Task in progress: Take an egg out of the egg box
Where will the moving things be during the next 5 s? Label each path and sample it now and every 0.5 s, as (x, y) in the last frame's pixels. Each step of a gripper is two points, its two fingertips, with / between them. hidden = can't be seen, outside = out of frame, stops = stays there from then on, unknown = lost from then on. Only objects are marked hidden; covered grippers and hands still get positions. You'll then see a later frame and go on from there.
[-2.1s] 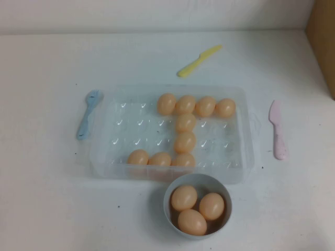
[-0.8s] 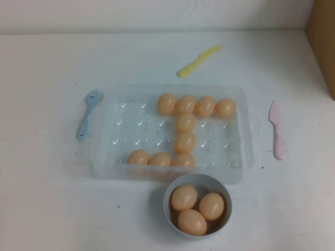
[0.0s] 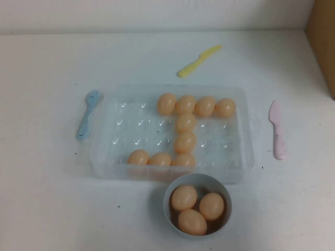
brown egg: (226, 108) (226, 108) (226, 108) (226, 108) (226, 108) (226, 108) (227, 108) (226, 108) hidden hidden (217, 103)
robot's right gripper: outside (322, 137)/(322, 137) (269, 83)/(269, 83) (234, 104)/(244, 94) (217, 107)/(226, 94) (217, 111)/(225, 98) (222, 109)/(231, 95) (219, 111)/(228, 97) (217, 116)/(228, 100) (218, 115)/(227, 103) (217, 88)/(229, 77)

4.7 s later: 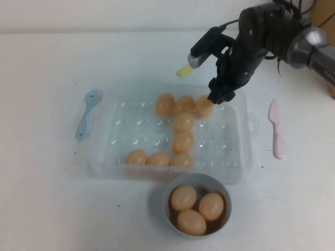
brown egg: hidden (217, 103) (215, 131) (214, 159) (212, 187) (202, 185) stops
robot's right gripper: (218, 101)/(228, 89) (207, 106)/(219, 95) (195, 183)/(205, 167) (193, 189)/(203, 172) (194, 188)/(203, 173) (200, 135)/(200, 134) (283, 134)/(283, 134) (312, 176)/(312, 176) outside outside outside

